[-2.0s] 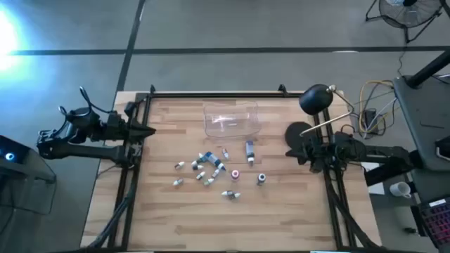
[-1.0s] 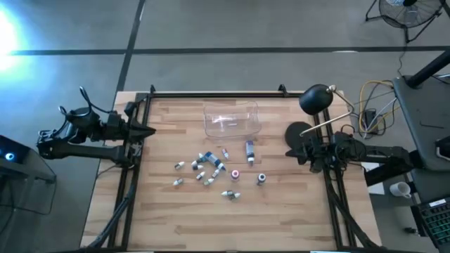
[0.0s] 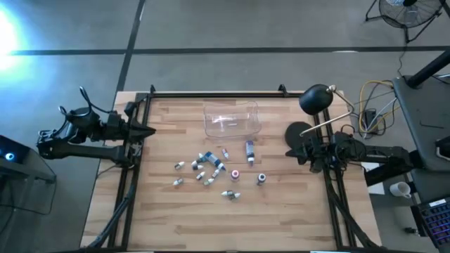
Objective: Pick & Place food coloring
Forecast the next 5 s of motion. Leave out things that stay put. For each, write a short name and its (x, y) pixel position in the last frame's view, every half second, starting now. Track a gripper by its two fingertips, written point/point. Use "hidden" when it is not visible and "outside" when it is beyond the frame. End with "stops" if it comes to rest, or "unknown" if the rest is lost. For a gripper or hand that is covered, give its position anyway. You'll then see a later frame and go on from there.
robot's left gripper: (163, 132)/(163, 132) (163, 132)/(163, 132) (163, 132)/(163, 132) (163, 132)/(163, 132) (163, 132)/(163, 132) (163, 132)/(163, 132) (163, 132)/(163, 132) (163, 132)/(163, 132) (162, 130)/(162, 130) (172, 121)/(172, 121) (175, 124)/(175, 124)
robot's right gripper: (285, 154)/(285, 154) (285, 154)/(285, 154) (285, 154)/(285, 154) (289, 148)/(289, 148) (289, 147)/(289, 147) (291, 151)/(291, 151) (297, 147)/(297, 147) (318, 133)/(318, 133) (298, 122)/(298, 122) (302, 120)/(302, 120) (286, 133)/(286, 133)

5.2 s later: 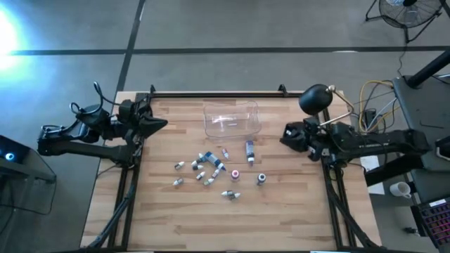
dark food coloring bottle with white cap: (261, 179) (261, 179) (261, 179) (261, 179) (261, 179) (261, 179) (261, 179) (261, 179) (261, 179) (259, 170) (255, 136)
robot's left gripper: (175, 124)/(175, 124) (178, 127)/(178, 127) (182, 129)/(182, 129) (186, 131)/(186, 131) (188, 128)/(188, 128) stops
robot's right gripper: (278, 143)/(278, 143) (275, 184)/(275, 184) (280, 189)/(280, 189) (280, 193)/(282, 191) (276, 185)/(277, 179) (272, 182)/(273, 171) (265, 184)/(265, 171) (259, 185)/(259, 173) (260, 181)/(261, 174) (258, 172)/(260, 169) (255, 133)/(258, 130)

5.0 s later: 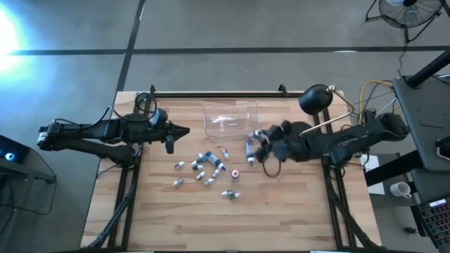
dark food coloring bottle with white cap: (255, 136) (250, 132) stops
robot's left gripper: (189, 128)/(189, 128) (190, 129)/(190, 129) (189, 130)/(189, 130) (189, 130)/(189, 130) (189, 130)/(189, 130) (183, 142)/(183, 142) (171, 139)/(171, 139) (168, 137)/(168, 137) (163, 130)/(163, 130) (159, 126)/(159, 126) (159, 125)/(159, 125)
robot's right gripper: (255, 133)/(258, 130) (245, 124)/(248, 122) (248, 131)/(253, 129) (250, 131)/(258, 127) (257, 149)/(263, 144) (252, 169)/(258, 167) (250, 164)/(256, 163) (244, 161)/(255, 161) (246, 162)/(254, 162) (248, 157)/(252, 157) (243, 159)/(247, 159)

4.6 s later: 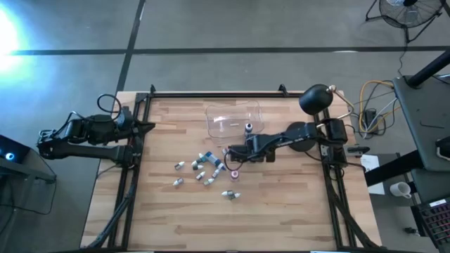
purple food coloring bottle: hidden hidden hidden (219, 116) (219, 111) (222, 99) (217, 110) (212, 108) (213, 117) (230, 110) (229, 134)
robot's right gripper: (248, 157)/(253, 157) (241, 155)/(245, 155) (223, 125)/(226, 126) (213, 122)/(215, 123) (225, 120)/(228, 118) (231, 105)/(233, 100) (230, 104)/(228, 101) (226, 103)/(224, 99) (229, 111)/(226, 108) (245, 109)/(243, 105) (244, 131)/(242, 128)

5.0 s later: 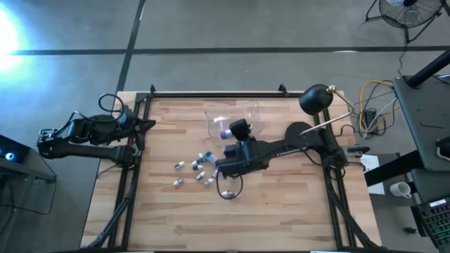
purple food coloring bottle: (229, 134) (252, 158) (276, 182) (300, 206) (299, 207) (299, 208) (300, 206) (300, 208) stops
robot's right gripper: (244, 131)/(242, 128) (256, 165)/(259, 162) (295, 201)/(299, 198) (304, 212)/(308, 209) (304, 213)/(309, 210) (302, 214)/(309, 210) (297, 207)/(303, 202) (292, 200)/(298, 195) (291, 189)/(299, 189) (299, 200)/(306, 196) (305, 210)/(307, 201)

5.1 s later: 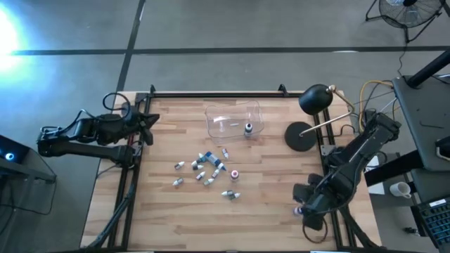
robot's right gripper: (305, 214)/(306, 204) (305, 212)/(304, 201) (304, 214)/(302, 204) (304, 214)/(303, 205) (303, 215)/(302, 208) (302, 214)/(301, 208) (295, 195)/(296, 191) (253, 136)/(256, 131) (238, 124)/(241, 120) (229, 133)/(232, 129) (232, 138)/(236, 134)

